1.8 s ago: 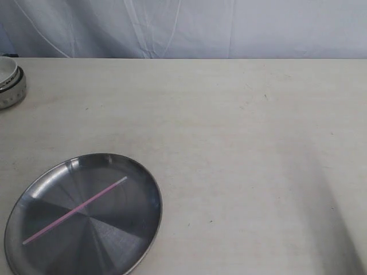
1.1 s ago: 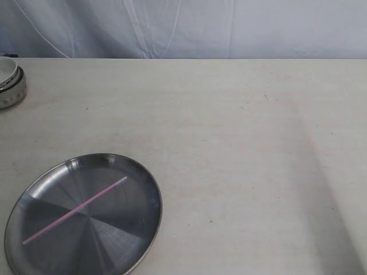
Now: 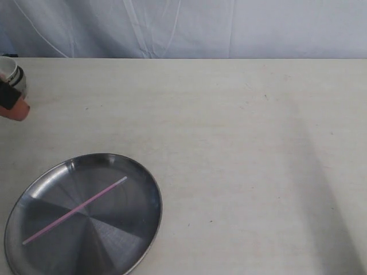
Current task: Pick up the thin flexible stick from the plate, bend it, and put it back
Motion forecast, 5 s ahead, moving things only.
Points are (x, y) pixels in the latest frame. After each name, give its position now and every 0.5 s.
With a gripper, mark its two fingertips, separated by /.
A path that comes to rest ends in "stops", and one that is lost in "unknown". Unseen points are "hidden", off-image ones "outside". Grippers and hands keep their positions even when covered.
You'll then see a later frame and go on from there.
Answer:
thin pink glow stick: (75, 210) (75, 210) (75, 210) (75, 210) (75, 210) (75, 210) (75, 210) (78, 200) (102, 164) (122, 133) (129, 119)
robot's left gripper: (20, 109)/(20, 109) (39, 164)/(57, 178) (46, 212)/(59, 236) (48, 217)/(62, 238) (39, 219)/(53, 242) (39, 221)/(53, 243) (41, 220)/(55, 242) (54, 232)/(56, 233) (70, 199)/(71, 201) (103, 167)/(104, 169) (116, 152)/(118, 153)
robot's right gripper: outside outside outside outside outside outside outside outside outside outside (202, 65)/(220, 84)

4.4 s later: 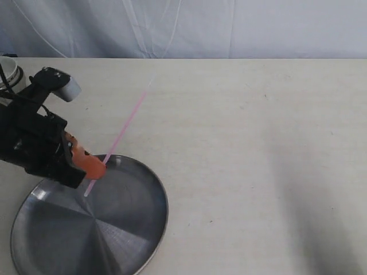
thin pink glow stick: (120, 136) (128, 121) (135, 107) (140, 106) (151, 113) (155, 117) (158, 117) (163, 115) (154, 107) (157, 110) (168, 114)
robot's left gripper: (100, 172)/(102, 173) (116, 152)/(117, 154) (120, 147)/(121, 149) (125, 147)/(126, 148) (131, 156)/(132, 158) (135, 152)/(136, 153) (146, 142)/(146, 142) (141, 139)/(142, 139) (139, 148)/(152, 153) (156, 154)/(157, 154) (156, 147)/(157, 147)
robot's right gripper: outside (219, 64)/(234, 77) (161, 56)/(181, 75) (141, 54)/(168, 69) (145, 60)/(163, 72) (150, 66)/(150, 66) (149, 77)/(150, 78) (152, 77)/(153, 77) (144, 52)/(145, 53) (152, 63)/(152, 63) (166, 84)/(167, 84)

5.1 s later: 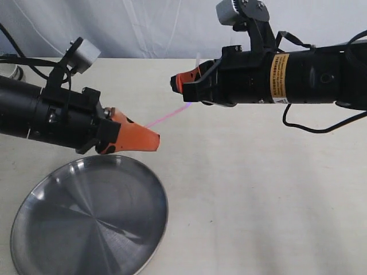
thin pink glow stick: (170, 115) (169, 119) (166, 116) (164, 113) (162, 111) (159, 113) (158, 115) (158, 116) (155, 119) stops
robot's left gripper: (157, 142)/(158, 142) (157, 135)/(157, 135) (159, 125)/(160, 125) (158, 115)/(159, 115) (156, 111)/(157, 111) (156, 111)/(157, 110) (155, 111)/(156, 111) (156, 112)/(156, 112) (155, 112)/(156, 112) (155, 112)/(155, 112) (153, 109)/(154, 109)
robot's right gripper: (169, 87)/(169, 87) (169, 98)/(169, 98) (168, 102)/(169, 102) (164, 104)/(165, 104) (160, 109)/(161, 108) (157, 112)/(158, 111) (152, 118)/(153, 117) (151, 118)/(152, 118) (145, 125)/(146, 124) (145, 126)/(145, 125) (150, 123)/(150, 122)

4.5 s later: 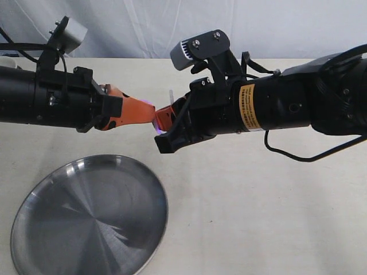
thin pink glow stick: (155, 119) (155, 118) (155, 117) (155, 118) (115, 143) (132, 172) (120, 175) (113, 186) (109, 202) (105, 217) (105, 217)
robot's left gripper: (155, 112)/(155, 112) (153, 109)/(154, 109) (153, 109)/(154, 109) (153, 110)/(154, 110) (146, 104)/(165, 101) (90, 89)/(95, 86) (67, 83)/(67, 83) (59, 71)/(59, 71) (20, 68)/(20, 68) outside outside
robot's right gripper: (145, 126)/(145, 125) (150, 123)/(150, 122) (150, 123)/(151, 122) (149, 123)/(150, 122) (115, 152)/(116, 151) (120, 150)/(121, 149) (121, 150)/(122, 149) (86, 171)/(108, 162) (155, 98)/(155, 98) (266, 45)/(266, 45) (286, 62)/(286, 62)

